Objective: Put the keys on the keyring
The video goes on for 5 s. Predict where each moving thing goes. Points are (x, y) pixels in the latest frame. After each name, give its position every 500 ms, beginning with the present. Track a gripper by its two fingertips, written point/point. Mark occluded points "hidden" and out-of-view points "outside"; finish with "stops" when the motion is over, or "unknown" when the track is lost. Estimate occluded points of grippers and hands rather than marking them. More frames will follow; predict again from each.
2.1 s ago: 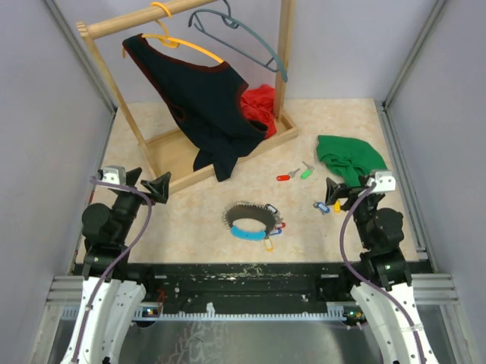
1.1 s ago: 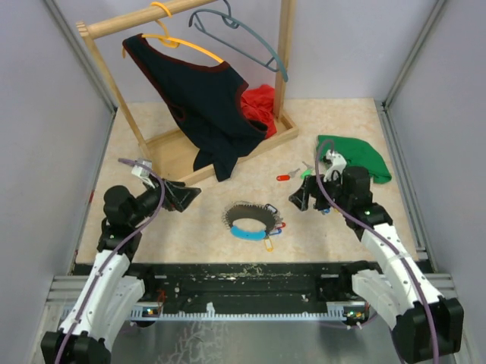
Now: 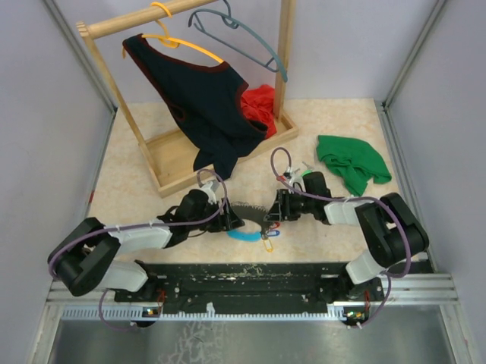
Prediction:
large metal keyring with blue handle: (247, 221) (242, 222) (242, 221) (242, 221) (239, 218) (237, 217) (237, 217) (235, 212) (231, 206) (230, 193) (230, 179)
robot's left gripper: (230, 224)/(244, 223) (231, 220)/(245, 218) (231, 219)/(244, 214) (231, 220)/(243, 215) (239, 215)/(250, 210) (236, 217)/(246, 212) (231, 215)/(239, 209) (239, 211)/(243, 206) (242, 206)/(243, 204) (239, 192)/(241, 192) (236, 179)/(238, 180)
robot's right gripper: (264, 219)/(271, 218) (259, 217)/(261, 217) (257, 205)/(264, 203) (251, 209)/(259, 207) (250, 214)/(254, 212) (251, 214)/(251, 214) (251, 207)/(251, 207) (250, 206)/(251, 206) (249, 204)/(250, 204) (250, 199)/(261, 191) (256, 207)/(271, 191)

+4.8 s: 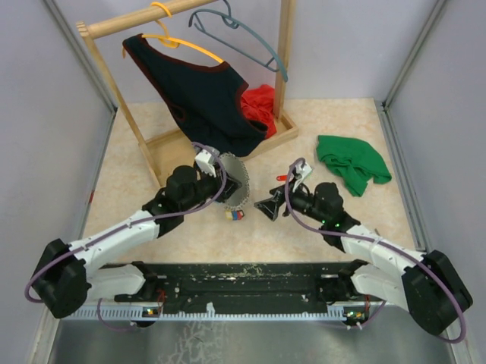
large metal keyring with blue handle: (231, 182) (229, 174) (230, 172) (230, 170) (230, 169) (231, 169) (231, 169) (228, 174) (227, 183) stops
robot's left gripper: (238, 182)/(240, 183) (235, 176)/(237, 177) (237, 174)/(239, 175) (237, 171)/(239, 172) (238, 172)/(240, 172) (239, 171)/(241, 172) (239, 172)/(241, 173) (235, 176)/(237, 176) (235, 186)/(237, 186) (234, 182)/(236, 182) (237, 181)/(239, 181)
robot's right gripper: (255, 203)/(269, 191) (254, 206)/(267, 187) (246, 209)/(254, 197) (243, 202)/(247, 196) (241, 198)/(243, 194) (241, 196)/(243, 193) (242, 195)/(243, 194) (244, 196)/(244, 195) (245, 201)/(245, 201) (244, 208)/(246, 206) (243, 206)/(244, 205)

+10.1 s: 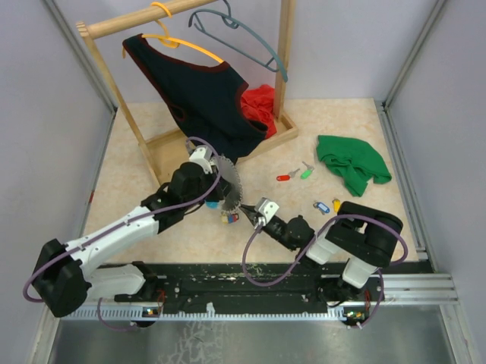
large metal keyring with blue handle: (223, 185) (221, 191) (219, 196) (220, 201) (222, 206) (225, 208) (226, 211) (223, 215) (222, 219) stops
robot's left gripper: (230, 185)/(232, 185) (222, 192)/(234, 190) (216, 190)/(228, 189) (214, 195)/(226, 192) (216, 201)/(229, 197) (217, 198)/(228, 200) (226, 196)/(233, 208) (234, 202)/(236, 213) (236, 207)/(236, 213) (237, 210)/(237, 213) (237, 212)/(237, 212)

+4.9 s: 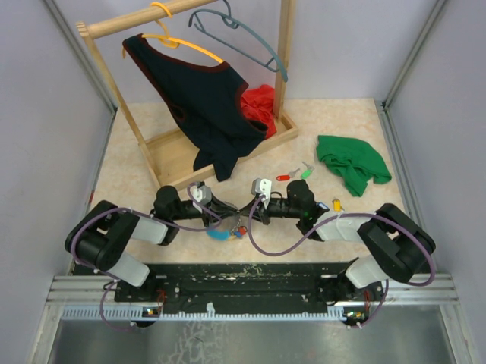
robot's right gripper: (238, 212)/(238, 211) (242, 207)/(244, 199) (248, 213)/(251, 203) (248, 210)/(249, 206) (247, 212)/(247, 208) (246, 209)/(247, 204) (245, 211)/(246, 208) stops

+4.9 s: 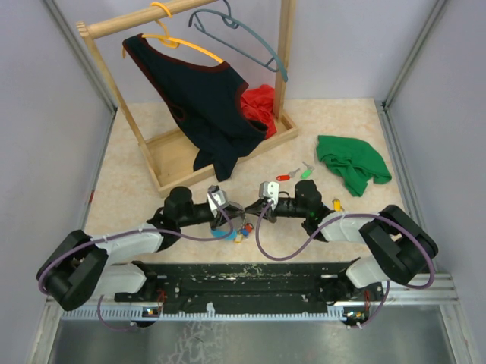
robot's right gripper: (244, 209)/(244, 209) (244, 210)/(244, 210) (244, 211)/(244, 210) (244, 212)/(244, 211) (248, 212)/(250, 203) (246, 217)/(247, 211) (245, 207)/(246, 206) (261, 196)/(272, 188) (285, 194)/(309, 190) (311, 189)/(328, 192) (313, 199)/(322, 201)

